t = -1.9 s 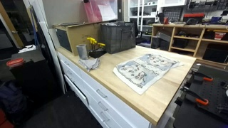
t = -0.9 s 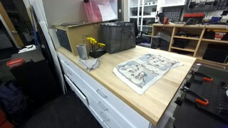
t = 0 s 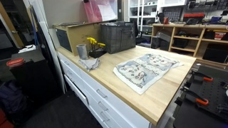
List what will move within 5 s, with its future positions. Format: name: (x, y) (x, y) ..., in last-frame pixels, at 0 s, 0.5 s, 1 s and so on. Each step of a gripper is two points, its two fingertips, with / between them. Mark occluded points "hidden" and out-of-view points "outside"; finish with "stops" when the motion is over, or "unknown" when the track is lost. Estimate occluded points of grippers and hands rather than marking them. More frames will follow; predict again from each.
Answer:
gripper: (191, 1)/(190, 1) (169, 15)/(164, 16) (159, 22)/(151, 25) (159, 23)/(152, 26) (156, 31)/(149, 34) (146, 42)/(140, 46) (139, 52)/(133, 56) (134, 59)/(129, 64) (136, 69)/(133, 77) (139, 72)/(136, 81) (138, 79)/(136, 90)

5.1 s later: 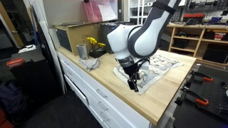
white patterned towel: (145, 70) (145, 70) (145, 70) (145, 70) (146, 67) (146, 64) (150, 61) (154, 60) (159, 59) (163, 59) (165, 60)
gripper: (138, 80)/(137, 91) (139, 84)/(138, 95) (137, 86)/(137, 91) (137, 87)/(137, 88) (136, 70)/(135, 71) (142, 53)/(141, 54) (149, 46)/(148, 46) (157, 44)/(156, 45) (166, 44)/(165, 45) (176, 46)/(175, 47) (184, 47)/(183, 48)

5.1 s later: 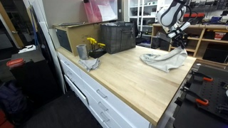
gripper: (185, 47)/(183, 48) (182, 43)/(174, 48) (162, 42)/(153, 47) (157, 45)/(149, 50) (157, 46)/(149, 51) (161, 49)/(154, 53) (159, 52)/(154, 55) (157, 55)/(152, 59) (155, 56)/(152, 58) (154, 57)/(154, 57) (153, 51)/(152, 52)

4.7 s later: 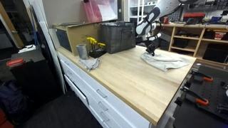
white patterned towel: (164, 62) (163, 60) (161, 59) (160, 59) (160, 59) (160, 59) (160, 59) (160, 58) stops
gripper: (154, 56)/(154, 56) (152, 50)/(151, 50) (152, 47)/(151, 47) (153, 48)/(151, 49) (154, 50)/(149, 53) (152, 51)/(147, 54) (151, 54)/(149, 55) (150, 54)/(150, 54) (149, 47)/(149, 48) (152, 44)/(151, 44) (155, 43)/(154, 43)

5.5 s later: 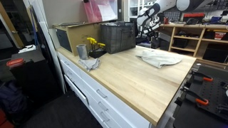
white patterned towel: (160, 59) (160, 59) (160, 59) (160, 59) (158, 59) (156, 58) (151, 59) (144, 60) (138, 61) stops
gripper: (156, 42)/(152, 44) (150, 44)/(141, 47) (145, 52)/(137, 54) (146, 53)/(138, 57) (144, 55)/(141, 57) (140, 54)/(139, 54) (130, 54)/(130, 55) (121, 56)/(120, 57) (127, 53)/(123, 56) (144, 58)/(141, 62) (153, 66)/(152, 70)

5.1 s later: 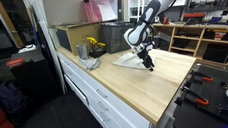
white patterned towel: (136, 61) (135, 61) (135, 61) (135, 61) (136, 62) (139, 63) (141, 65) stops
gripper: (153, 67)/(152, 71) (152, 68)/(152, 69) (152, 64)/(152, 64) (157, 62)/(157, 62) (159, 61)/(159, 62) (159, 58)/(158, 61) (149, 53)/(143, 56) (146, 53)/(140, 56) (145, 54)/(139, 57) (132, 55)/(126, 58) (128, 48)/(124, 52)

